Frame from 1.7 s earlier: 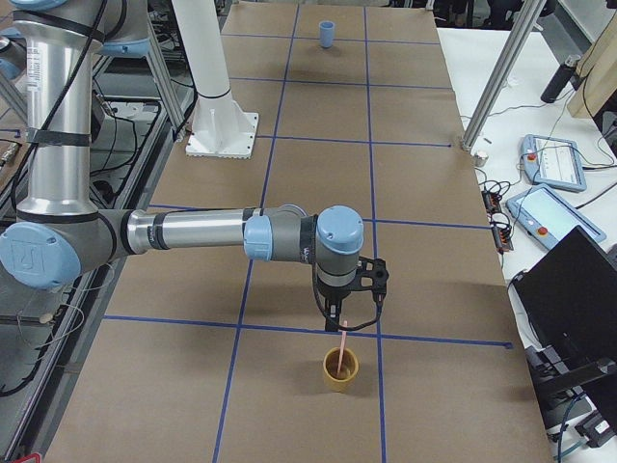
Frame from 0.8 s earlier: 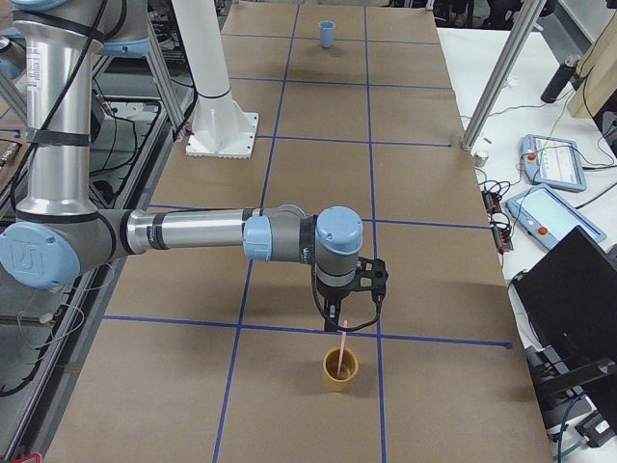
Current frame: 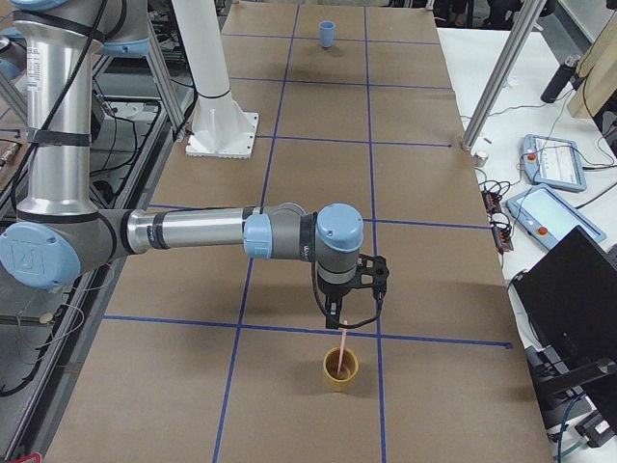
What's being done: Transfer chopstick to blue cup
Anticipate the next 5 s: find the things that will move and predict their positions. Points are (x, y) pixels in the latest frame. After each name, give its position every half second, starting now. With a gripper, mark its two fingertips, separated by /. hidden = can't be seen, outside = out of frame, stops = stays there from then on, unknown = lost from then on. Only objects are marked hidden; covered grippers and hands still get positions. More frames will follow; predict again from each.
blue cup: (327, 34) (327, 34) (327, 34) (327, 34) (327, 34) (327, 34) (330, 33) (334, 32) (360, 40) (360, 68) (357, 99)
robot's left gripper: outside/(355, 1) (347, 9)/(343, 17) (332, 13)/(329, 21) (331, 17)/(329, 24) (330, 22)/(328, 29) (330, 26)/(328, 33) (329, 32)/(329, 34) (335, 30)/(335, 30) (361, 32)/(362, 33) (365, 79)/(366, 80) (359, 114)/(359, 114)

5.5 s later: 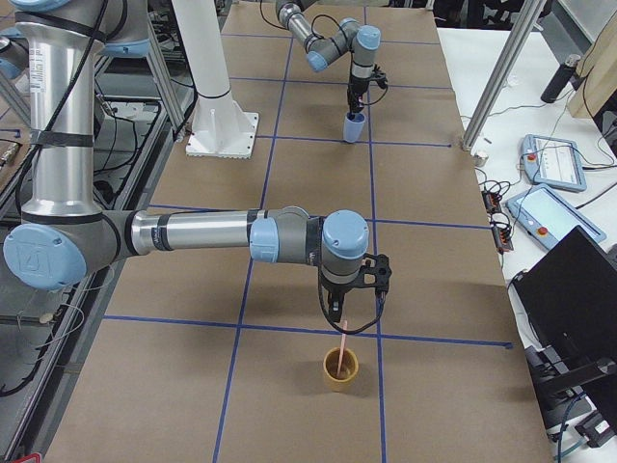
yellow-brown cup: (339, 369) (339, 369) (339, 369) (339, 369) (339, 369) (339, 369) (339, 369) (339, 369) (340, 369) (347, 366) (354, 363)
robot's left gripper: (354, 120)/(354, 121) (352, 121)/(353, 124) (354, 109)/(360, 119) (364, 87)/(371, 96) (366, 83)/(372, 93) (367, 82)/(373, 91) stops
robot's right gripper: (337, 280)/(334, 314) (338, 279)/(335, 313) (339, 279)/(337, 313) (336, 285)/(341, 320) (342, 299)/(345, 335) (357, 305)/(343, 339) (370, 309)/(343, 333) (376, 324)/(344, 341) (367, 322)/(334, 338) (361, 320)/(329, 335) (356, 323)/(332, 334)

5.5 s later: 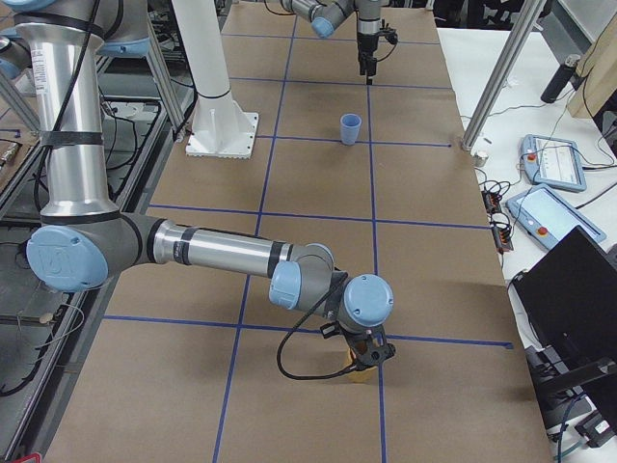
pink chopstick: (352, 350) (351, 350) (351, 345) (358, 321) (367, 291) (383, 237) (405, 159) (397, 110) (379, 98) (361, 87) (349, 85)
robot's left gripper: (365, 78)/(371, 86) (365, 78)/(371, 86) (365, 77)/(371, 86) (365, 77)/(371, 85) (365, 76)/(371, 85) (371, 67)/(375, 76) (385, 34)/(387, 42) (385, 15)/(385, 23) outside/(378, 8) (377, 0)/(373, 8) (374, 2)/(370, 10)
robot's right gripper: (346, 326)/(343, 328) (345, 326)/(341, 327) (343, 318)/(339, 319) (346, 307)/(343, 308) (351, 269)/(347, 271) (374, 210)/(370, 213) (392, 132)/(389, 135) (378, 81)/(377, 83) (358, 60)/(358, 62) (337, 62)/(336, 64) (334, 68)/(333, 70)

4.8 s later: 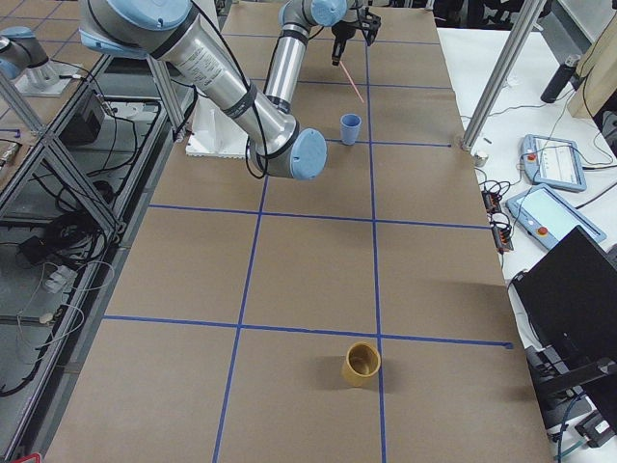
pink chopstick: (352, 81) (346, 91) (343, 100) (343, 110) (342, 115) stops
robot's left gripper: (375, 1)/(371, 9) (374, 2)/(370, 10) (374, 2)/(370, 10) (374, 2)/(371, 10) (374, 2)/(370, 10) (373, 3)/(369, 11) (373, 3)/(369, 11) (373, 2)/(370, 10) (371, 2)/(367, 11) (365, 2)/(362, 11) outside/(359, 7)
robot's right gripper: (335, 65)/(335, 67) (331, 73)/(330, 75) (328, 85)/(327, 87) (329, 94)/(329, 96) (332, 97)/(331, 99) (337, 91)/(335, 102) (348, 86)/(348, 106) (364, 116)/(371, 137) (379, 183)/(390, 205) (367, 263)/(375, 293) (348, 299)/(353, 332)

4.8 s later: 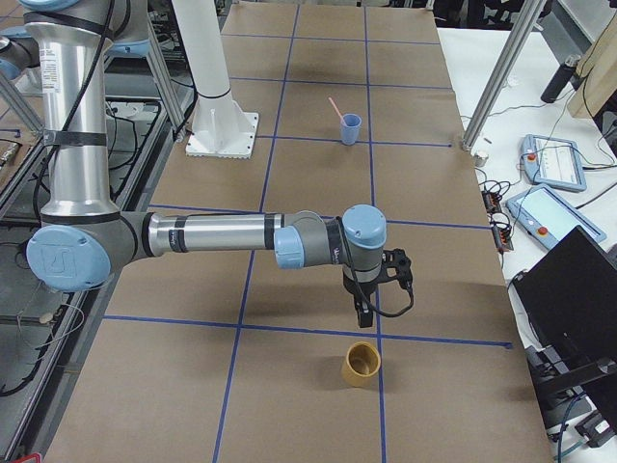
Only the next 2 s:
robot's right gripper: (356, 290)/(363, 323) (340, 303)/(343, 337) (343, 299)/(343, 334) (344, 290)/(344, 324) (344, 290)/(343, 324)

